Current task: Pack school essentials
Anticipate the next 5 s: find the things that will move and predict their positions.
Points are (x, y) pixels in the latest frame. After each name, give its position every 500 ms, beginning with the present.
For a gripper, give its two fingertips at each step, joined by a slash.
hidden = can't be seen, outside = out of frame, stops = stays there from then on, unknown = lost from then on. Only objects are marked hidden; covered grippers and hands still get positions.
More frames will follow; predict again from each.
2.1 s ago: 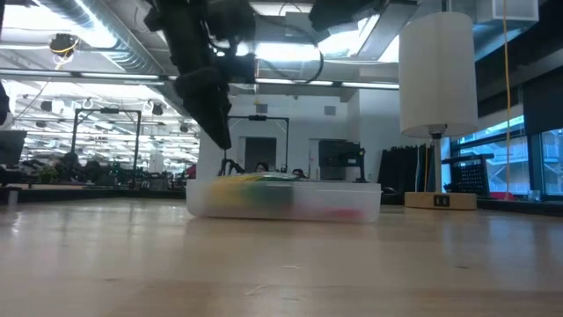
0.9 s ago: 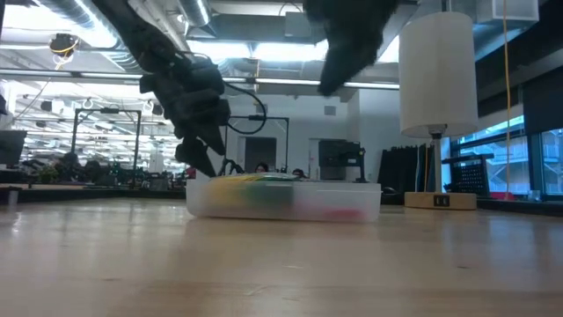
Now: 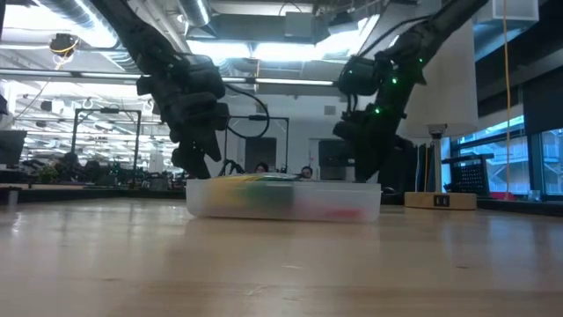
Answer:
translucent plastic pencil box with hinged lid: (283, 200) (283, 200) (282, 200) (271, 200) (268, 200) (266, 201) (245, 200) (242, 201) (236, 202) (231, 203) (223, 204)
robot's left gripper: (209, 181)/(218, 160) (208, 182)/(219, 162) (209, 183)/(219, 162) (195, 188)/(206, 170) (196, 191)/(205, 186) (205, 189)/(212, 187) (206, 189)/(214, 186) (207, 189)/(214, 186) (206, 189)/(214, 186) (199, 191)/(206, 189) (200, 196)/(203, 195)
robot's right gripper: (359, 178)/(367, 179) (363, 195)/(371, 196) (347, 203)/(355, 204) (341, 200)/(347, 203) (342, 200)/(348, 204) (340, 199)/(346, 203) (336, 193)/(341, 199) (345, 202)/(350, 209) (345, 202)/(348, 210) (344, 202)/(348, 210) (336, 202)/(339, 211)

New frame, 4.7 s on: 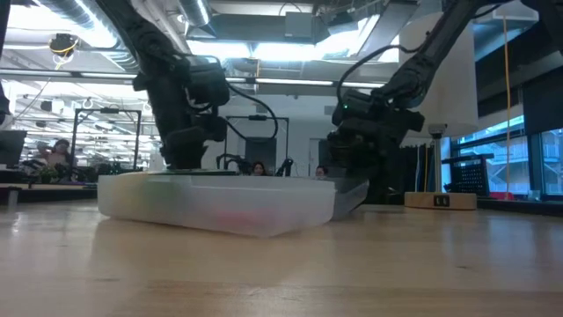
translucent plastic pencil box with hinged lid: (230, 203) (220, 204) (216, 205) (216, 205) (216, 205) (217, 204) (221, 198) (223, 183) (225, 173) (225, 171) (220, 168)
robot's left gripper: (195, 196)/(200, 194) (203, 195)/(206, 193) (199, 179)/(201, 178) (173, 162)/(164, 148) (160, 176)/(135, 171) (162, 186)/(139, 182) (165, 186)/(144, 182) (168, 186)/(153, 183) (170, 185)/(156, 181) (164, 161)/(151, 151) (156, 132)/(143, 111)
robot's right gripper: (343, 207)/(347, 215) (336, 200)/(338, 210) (336, 202)/(338, 212) (335, 203)/(337, 213) (334, 204)/(337, 213) (338, 199)/(339, 210) (335, 185)/(334, 198) (319, 154)/(316, 169) (295, 125)/(290, 142) (290, 126)/(286, 142) (290, 126)/(286, 142)

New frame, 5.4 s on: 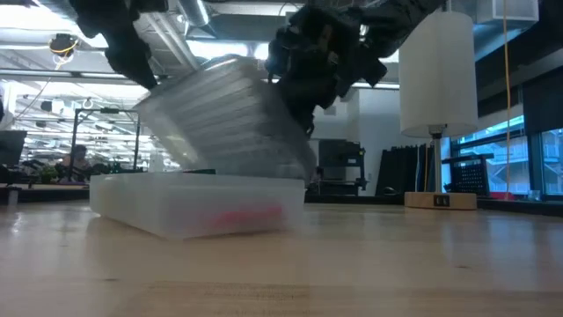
translucent plastic pencil box with hinged lid: (210, 163) (197, 187) (220, 188) (245, 190) stops
robot's left gripper: (156, 91)/(144, 61) (158, 113)/(142, 91) (166, 165)/(149, 161) (205, 160)/(208, 157) (217, 102)/(217, 86) (179, 68)/(180, 60) (131, 39)/(131, 39) (107, 21)/(107, 21) (122, 25)/(122, 25) (137, 59)/(137, 59) (141, 96)/(141, 96)
robot's right gripper: (265, 102)/(261, 119) (260, 104)/(256, 120) (288, 120)/(283, 137) (324, 107)/(317, 120) (345, 51)/(340, 65) (371, 14)/(371, 14) (415, 10)/(415, 10) (459, 8)/(459, 9) (478, 15)/(478, 15) (468, 48)/(467, 48) (470, 56)/(470, 57)

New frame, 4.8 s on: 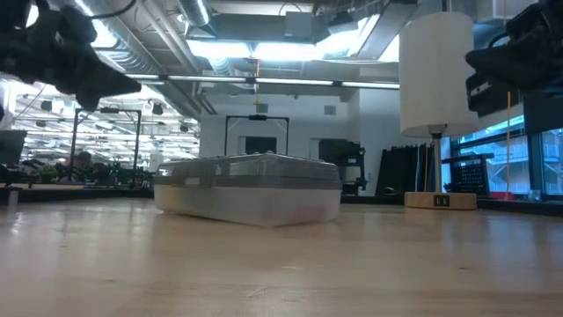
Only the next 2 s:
robot's left gripper: (140, 87)/(140, 87) (141, 97)/(141, 97) stops

